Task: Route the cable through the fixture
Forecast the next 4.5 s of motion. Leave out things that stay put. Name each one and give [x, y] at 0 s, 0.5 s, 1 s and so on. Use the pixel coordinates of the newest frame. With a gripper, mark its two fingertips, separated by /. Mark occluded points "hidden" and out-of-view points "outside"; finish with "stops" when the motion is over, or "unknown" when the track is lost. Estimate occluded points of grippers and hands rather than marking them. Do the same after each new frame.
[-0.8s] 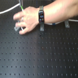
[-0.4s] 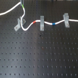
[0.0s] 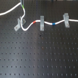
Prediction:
robot gripper: [22, 6]/[24, 6] [22, 11]/[24, 11] [22, 14]/[24, 14] [20, 15]/[22, 14] [19, 18]/[21, 17] [20, 21]/[22, 20] [20, 20]/[21, 19] [17, 18]/[19, 18] [15, 16]/[17, 16] [12, 14]/[14, 14]

